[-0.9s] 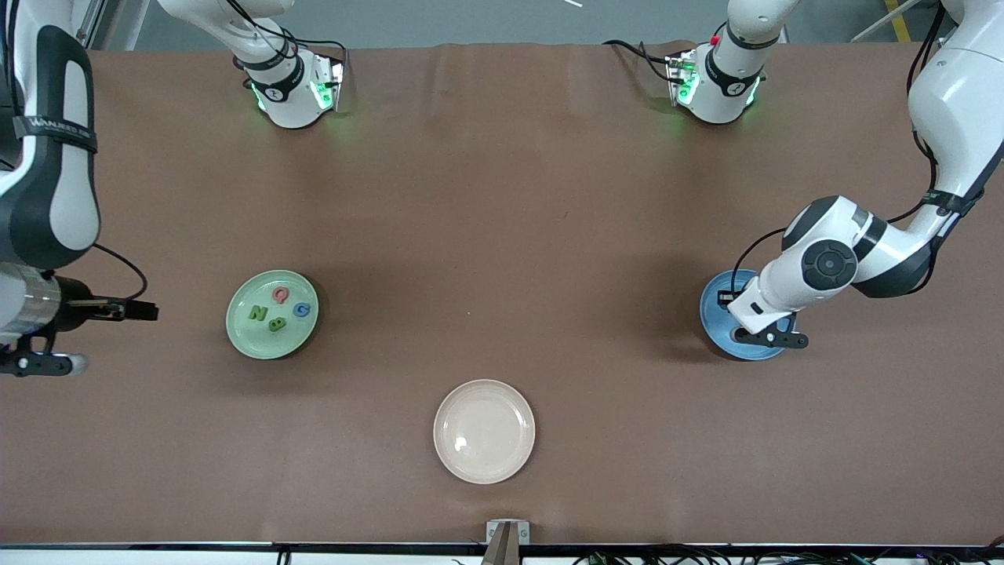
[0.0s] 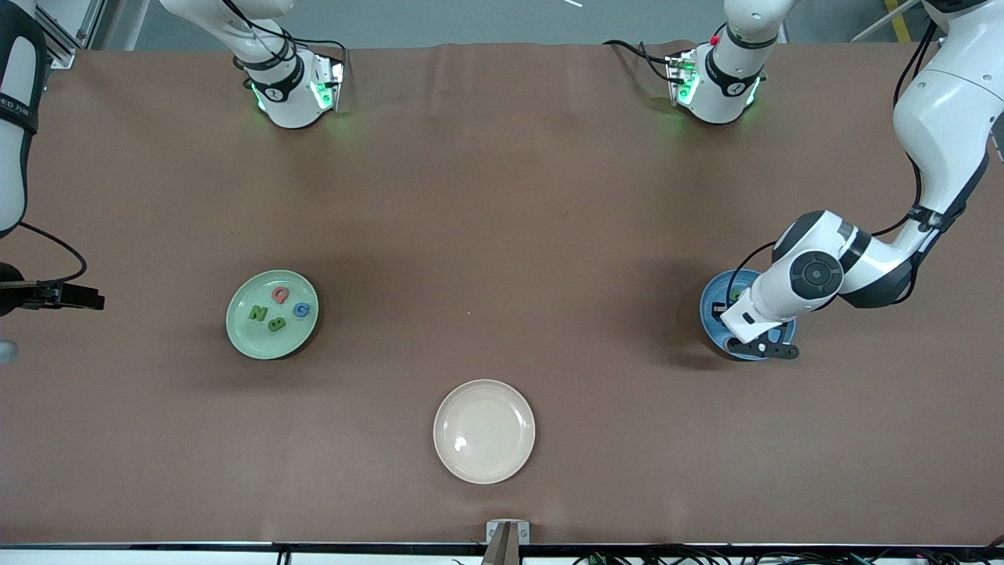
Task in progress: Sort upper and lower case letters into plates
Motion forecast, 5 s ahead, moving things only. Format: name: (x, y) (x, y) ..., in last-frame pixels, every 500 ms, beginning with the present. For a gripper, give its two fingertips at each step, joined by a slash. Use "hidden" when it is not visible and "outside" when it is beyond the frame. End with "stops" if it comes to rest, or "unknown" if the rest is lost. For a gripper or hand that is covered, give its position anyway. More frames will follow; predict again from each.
robot's left gripper: (727, 322)/(739, 324) (724, 322)/(744, 324) (720, 328)/(761, 332) (731, 328)/(775, 331) (745, 318)/(788, 324) (745, 300)/(789, 308) (729, 287)/(774, 293) (748, 289)/(794, 293) (828, 272)/(882, 274) (890, 223)/(958, 226) (890, 226)/(959, 229)
robot's right gripper: (43, 303)/(101, 304) (40, 308)/(100, 307) (59, 298)/(119, 294) (60, 287)/(120, 281) (77, 272)/(135, 268) (82, 269)/(141, 264) (82, 263)/(141, 257) (75, 257)/(135, 253) (71, 237)/(131, 232) (73, 224)/(134, 219) (64, 204)/(125, 201)

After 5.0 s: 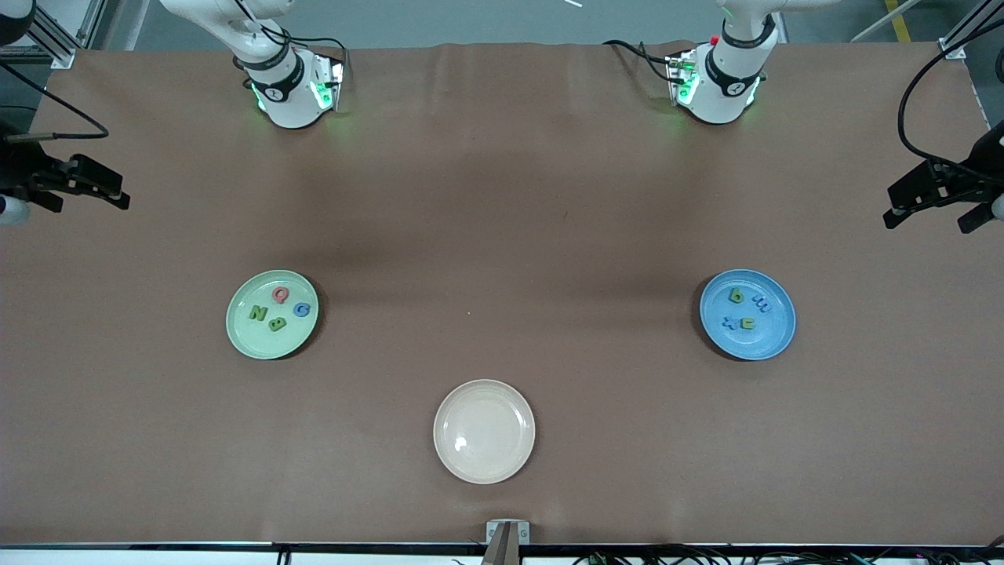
robot's left gripper: (888, 225)/(957, 229) (883, 236)/(952, 240) (863, 263)/(930, 269) (863, 233)/(931, 239) (866, 229)/(933, 235) (874, 216)/(943, 221) (871, 216)/(939, 221) (874, 216)/(942, 221) (882, 216)/(951, 221) stops

